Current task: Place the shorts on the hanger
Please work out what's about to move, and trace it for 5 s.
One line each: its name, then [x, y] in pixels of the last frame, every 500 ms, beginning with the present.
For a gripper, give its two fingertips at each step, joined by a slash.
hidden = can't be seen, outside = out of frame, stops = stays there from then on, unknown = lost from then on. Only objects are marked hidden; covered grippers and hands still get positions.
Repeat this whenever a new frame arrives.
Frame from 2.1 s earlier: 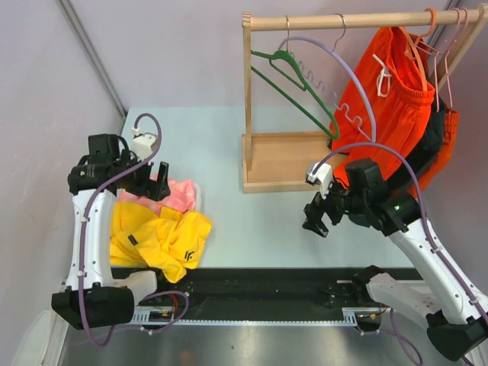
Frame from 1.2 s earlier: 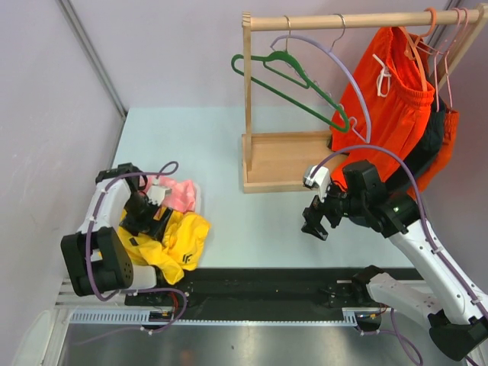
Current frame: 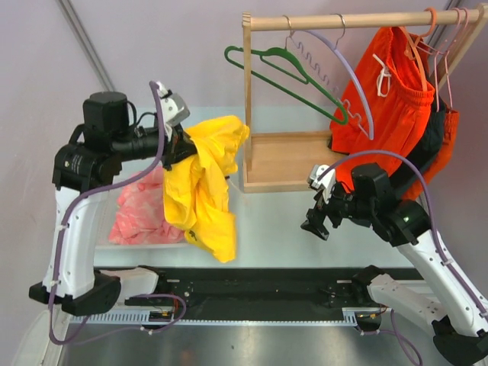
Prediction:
yellow shorts: [204, 185] [179, 218] [174, 221] [174, 223] [180, 218] [215, 203] [240, 239] stops
purple hanger: [338, 79] [330, 82] [336, 82] [338, 80] [333, 83] [336, 81] [330, 84] [333, 84] [327, 85] [325, 85] [332, 85]
robot's left gripper: [203, 147]/[203, 147] [151, 188]/[151, 188] [126, 157]/[145, 177] [184, 172]/[195, 190] [197, 177]/[197, 177] [223, 141]/[223, 141] [204, 215]/[204, 235] [207, 180]/[215, 203] [241, 173]/[250, 189] [252, 181]/[256, 190] [245, 180]/[245, 180]
robot's right gripper: [302, 225]/[313, 199] [302, 228]/[313, 201] [300, 228]/[310, 202] [298, 226]/[309, 200] [298, 226]/[309, 200] [300, 222]/[312, 195] [305, 227]/[315, 202] [303, 240]/[308, 218] [299, 250]/[301, 228] [299, 247]/[299, 235] [310, 239]/[310, 239]

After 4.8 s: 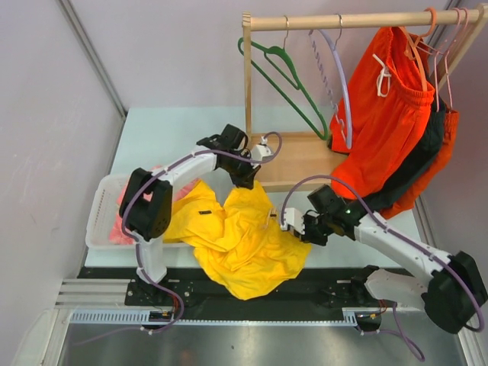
yellow shorts: [240, 239] [236, 231] [231, 233] [231, 236] [237, 229] [251, 203] [263, 188] [272, 200] [269, 217] [264, 227] [264, 226]
robot's left gripper: [252, 187]/[252, 187] [235, 168]/[235, 168] [232, 182]/[232, 182] [227, 189]/[227, 189] [223, 188]/[223, 188] [237, 154]/[237, 154] [272, 128]/[272, 128] [260, 145]/[260, 145] [223, 174]/[223, 174] [213, 206]/[214, 217] [208, 191]/[212, 221]
robot's right gripper: [304, 241]/[304, 241] [324, 227]/[324, 226] [300, 241]/[308, 218] [283, 236]/[288, 214] [296, 228]/[296, 228] [335, 186]/[335, 186] [351, 173]/[351, 173] [350, 171]/[350, 171] [312, 195]/[312, 195] [302, 230]/[301, 218] [312, 222]/[320, 193]

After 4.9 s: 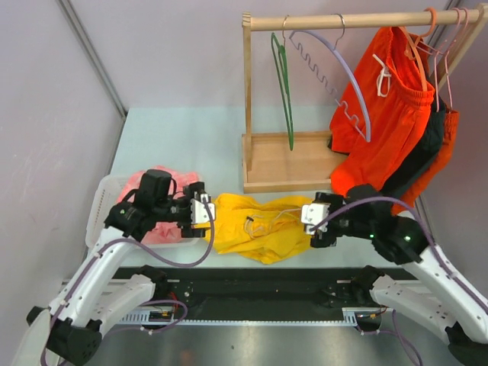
purple hanger: [336, 82] [331, 83] [332, 83] [329, 81] [332, 81] [340, 111] [349, 173] [309, 198] [298, 210] [291, 210] [294, 205]
robot's left gripper: [209, 197]/[210, 227] [214, 163]/[223, 193] [217, 148]/[229, 179] [214, 146]/[227, 178] [215, 145]/[228, 177] [218, 146]/[230, 177] [219, 162]/[230, 190] [233, 174]/[237, 206] [244, 196]/[244, 204] [244, 199]/[244, 200] [243, 195]/[244, 200]
robot's right gripper: [309, 231]/[312, 203] [327, 182]/[349, 156] [329, 77]/[362, 64] [327, 96]/[339, 91] [337, 94]/[339, 94] [348, 111]/[351, 110] [360, 189]/[362, 187] [337, 212]/[338, 210] [319, 222]/[319, 219] [307, 215]/[311, 196] [283, 198]/[283, 196]

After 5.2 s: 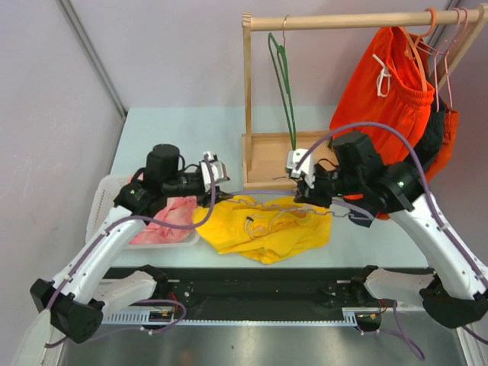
purple hanger: [297, 204] [312, 209] [307, 205] [307, 204] [310, 219] [314, 223] [316, 214] [318, 214] [303, 212] [291, 211] [286, 211]
robot's left gripper: [230, 180]/[233, 196] [219, 189]/[223, 207] [218, 205]/[218, 206] [217, 208]/[217, 208] [218, 207]/[218, 209] [225, 210]/[220, 229] [233, 222]/[223, 239] [217, 232]/[217, 232] [219, 228]/[219, 228] [229, 223]/[229, 223] [234, 225]/[234, 225]
robot's right gripper: [295, 198]/[296, 196] [310, 205]/[311, 203] [302, 199]/[302, 197] [299, 197]/[299, 195] [302, 215]/[302, 213] [305, 220]/[305, 217] [315, 208]/[315, 206] [312, 210]/[312, 208] [300, 208]/[299, 205] [285, 208]/[285, 205] [276, 209]/[276, 207]

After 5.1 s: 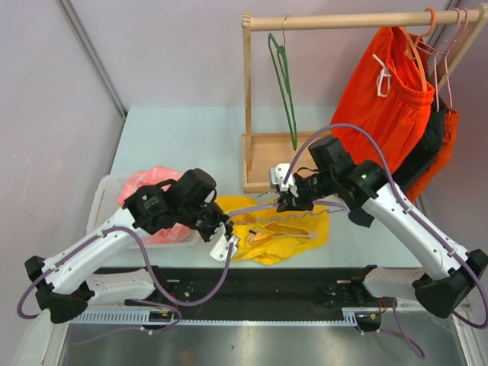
purple hanger: [285, 211] [281, 209] [279, 208] [277, 207] [274, 204] [273, 198] [267, 212] [267, 217] [268, 217] [268, 216] [265, 215]
robot's left gripper: [233, 226]/[233, 226] [215, 178]/[216, 202] [213, 212]/[214, 230] [226, 216]/[226, 217] [224, 211]/[225, 213] [220, 211]/[221, 213] [219, 217]/[219, 219] [217, 199]/[220, 219] [197, 215]/[199, 232] [204, 218]/[205, 224] [210, 213]/[211, 220]
robot's right gripper: [277, 208]/[276, 206] [274, 207]/[274, 205] [272, 207]/[271, 205] [269, 205]/[269, 201] [291, 222]/[292, 204] [293, 220]/[298, 200] [273, 212]/[276, 190] [267, 208]/[267, 207] [268, 209]/[268, 208] [266, 209]/[266, 207] [263, 207]/[263, 205]

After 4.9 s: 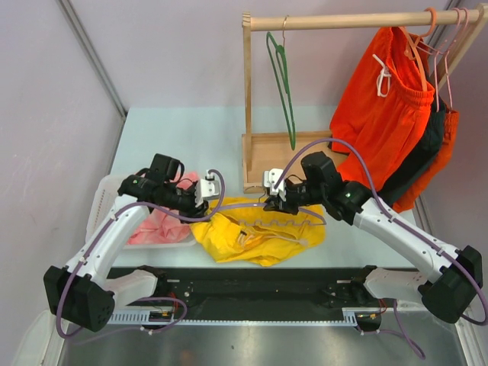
purple hanger: [265, 215] [264, 215] [263, 211] [264, 206] [265, 202] [264, 199] [262, 182] [262, 196] [266, 184] [268, 173] [270, 162]
robot's left gripper: [210, 213]/[211, 220] [215, 214]/[215, 224] [216, 217]/[216, 220] [217, 214]/[217, 216] [217, 214]/[218, 216] [216, 212]/[217, 215] [208, 202]/[208, 204] [204, 211]/[204, 214] [208, 193]/[209, 196] [209, 196]/[210, 200] [209, 186]/[210, 189]
robot's right gripper: [263, 207]/[264, 205] [262, 207]/[262, 206] [274, 212]/[277, 194] [290, 231]/[293, 219] [286, 235]/[289, 221] [296, 226]/[297, 222] [317, 204]/[317, 204] [319, 202]/[319, 202] [317, 200]/[317, 200] [323, 194]/[323, 194] [318, 197]/[318, 197]

